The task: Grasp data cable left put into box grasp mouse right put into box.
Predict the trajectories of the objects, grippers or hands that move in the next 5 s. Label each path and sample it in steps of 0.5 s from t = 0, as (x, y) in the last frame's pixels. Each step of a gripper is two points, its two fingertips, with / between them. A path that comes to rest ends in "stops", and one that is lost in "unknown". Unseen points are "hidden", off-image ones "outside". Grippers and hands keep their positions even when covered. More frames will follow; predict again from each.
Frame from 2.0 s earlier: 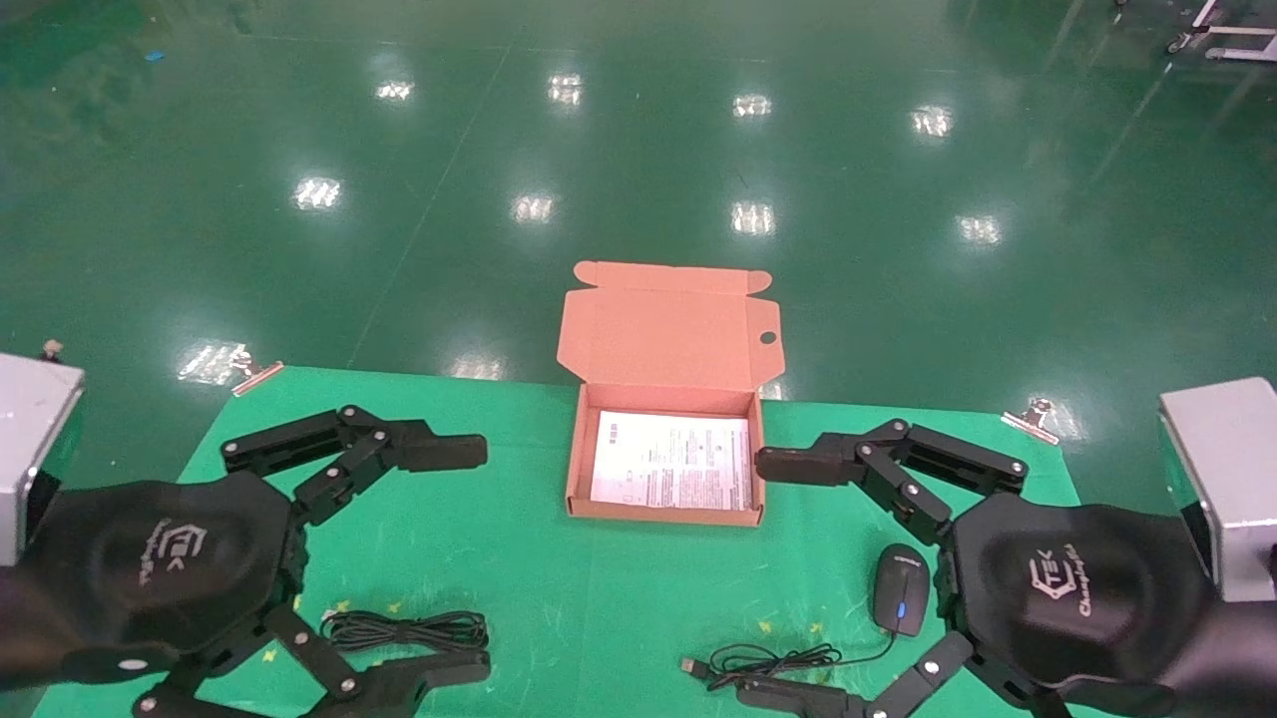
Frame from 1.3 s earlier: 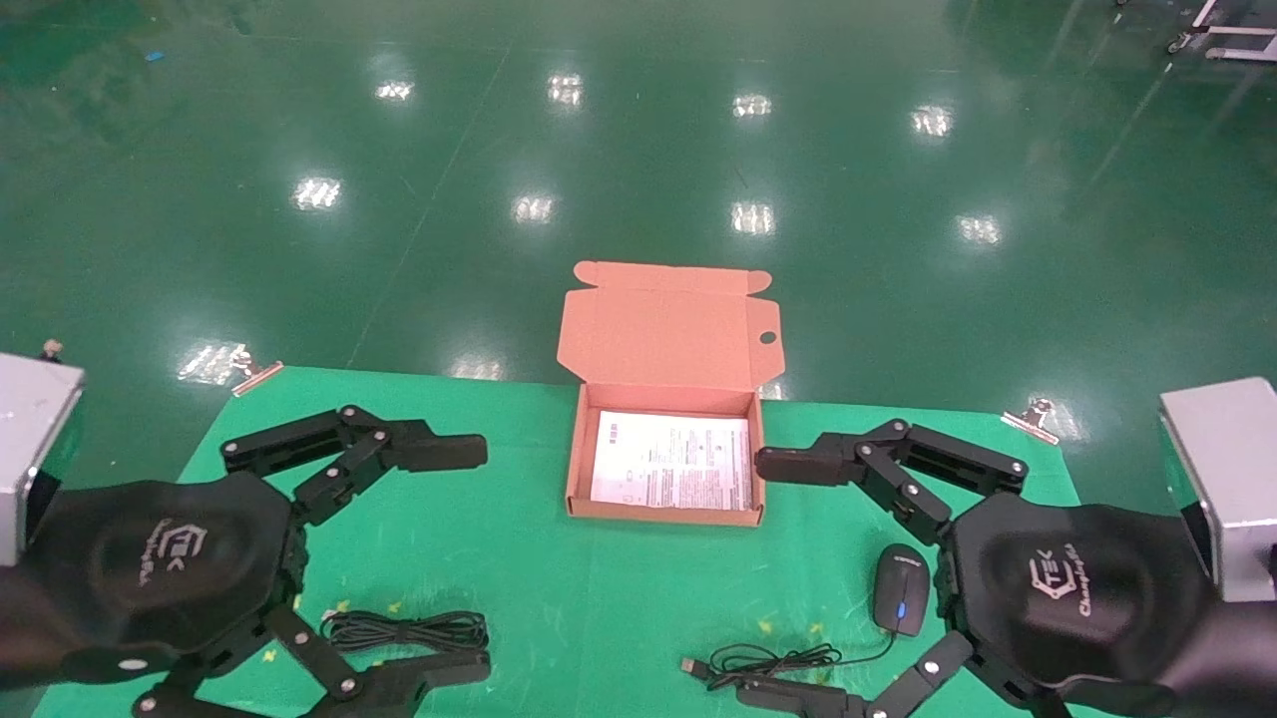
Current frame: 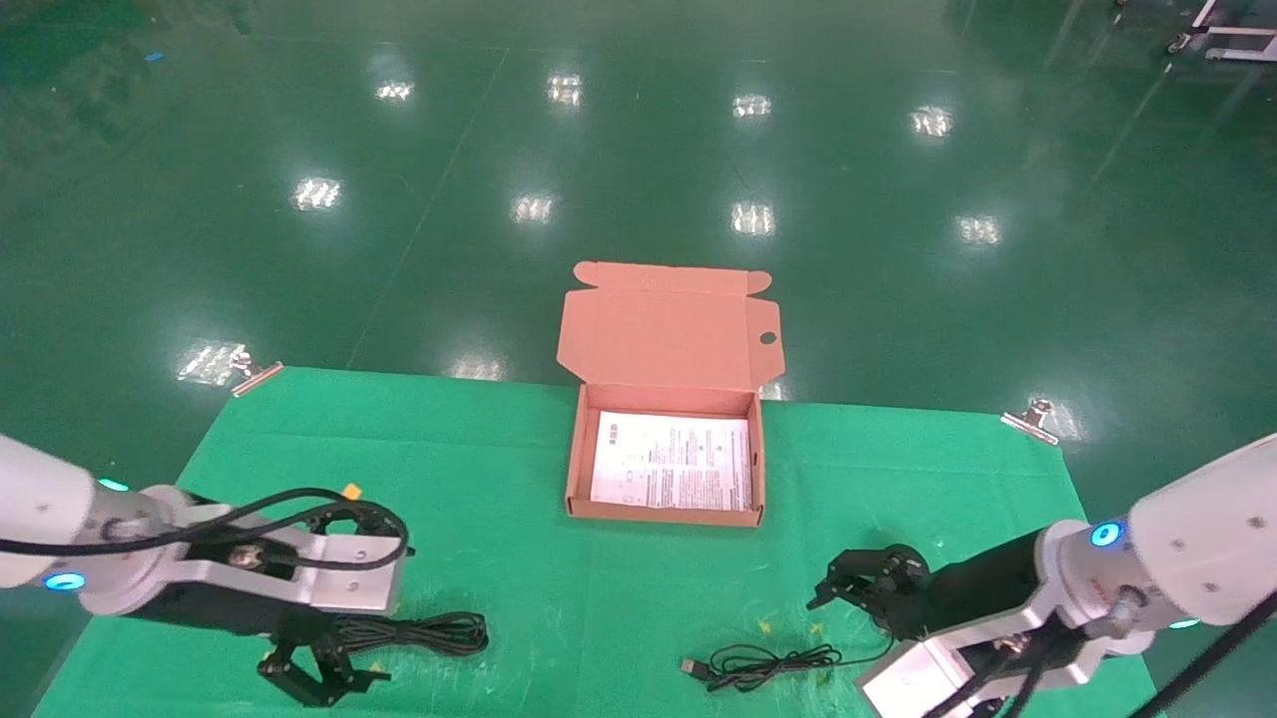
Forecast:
bundled black data cable: (405, 632) (405, 632) (405, 632) (405, 632) (405, 632) (405, 632) (408, 629) (409, 628) (403, 543) (435, 355) (412, 332)
black wired mouse: (900, 588) (900, 588) (900, 588) (900, 588) (900, 588) (900, 588) (900, 588) (900, 588) (892, 588) (810, 399) (760, 394)
robot's left gripper: (388, 690)/(412, 590) (391, 680)/(410, 592) (399, 677)/(409, 596) (395, 675)/(402, 597) (393, 678)/(399, 602) (398, 670)/(403, 610) (403, 654)/(405, 627) (404, 644)/(405, 633) (404, 547)/(404, 539) (431, 373)/(430, 364) (450, 264)/(449, 255)
robot's right gripper: (884, 712)/(823, 622) (860, 713)/(813, 626) (824, 713)/(790, 628) (821, 704)/(789, 624) (824, 700)/(794, 623) (817, 692)/(793, 631) (807, 676)/(795, 647) (801, 664)/(798, 656) (824, 565)/(823, 560) (800, 306)/(801, 301) (686, 144)/(687, 138)

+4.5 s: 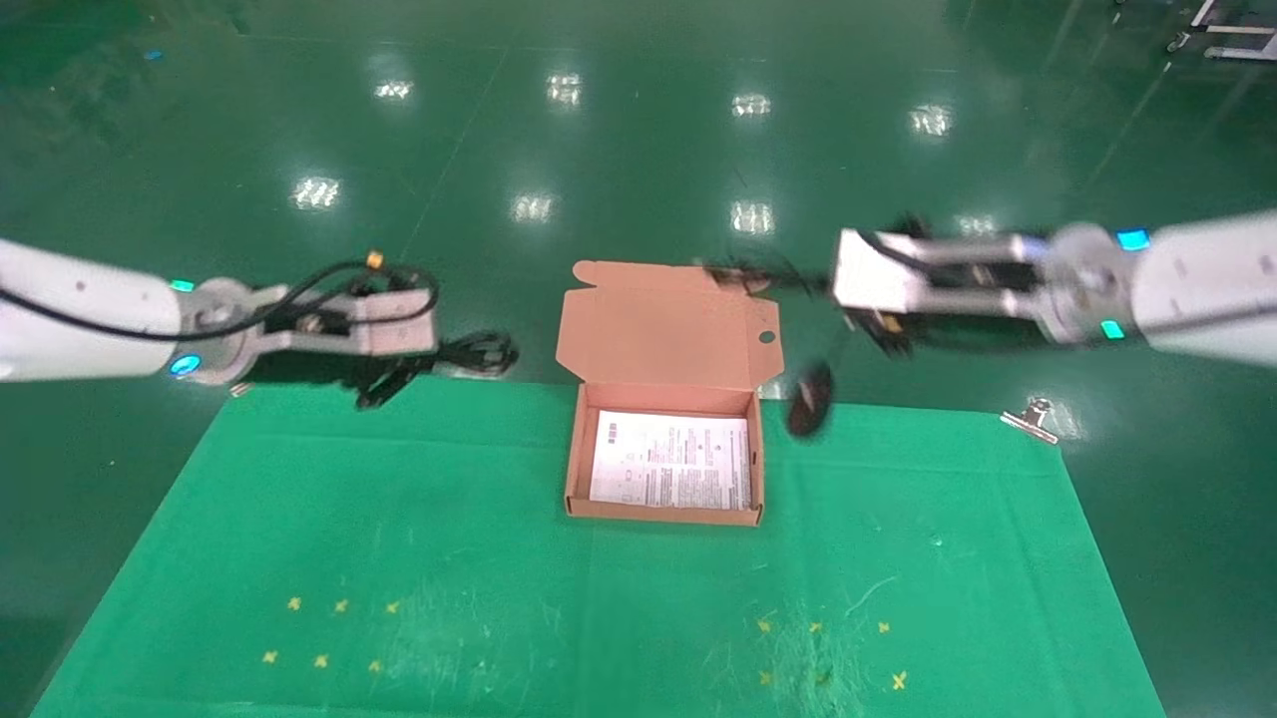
bundled black data cable: (435, 355) (412, 332) (390, 308) (367, 285) (367, 287) (378, 293) (453, 328) (601, 379) (671, 422) (666, 435) (665, 445)
black wired mouse: (810, 399) (760, 394) (709, 390) (658, 385) (622, 438) (638, 483) (647, 483) stops
robot's left gripper: (431, 373)/(430, 364) (450, 264)/(449, 255) (415, 290)/(414, 281) (356, 301)/(354, 293) (351, 304)/(350, 295) (354, 305)/(352, 297) (451, 341)/(449, 333) (587, 392)/(587, 384) (651, 426)/(651, 418) (639, 418)/(638, 403) (582, 339)/(572, 299)
robot's right gripper: (800, 306)/(801, 301) (686, 144)/(687, 138) (662, 194)/(662, 189) (626, 283)/(626, 278) (614, 365)/(614, 361) (660, 419)/(661, 415) (697, 421)/(700, 409) (824, 398)/(835, 360) (865, 417)/(883, 351) (865, 412)/(886, 335) (883, 327)/(894, 241)

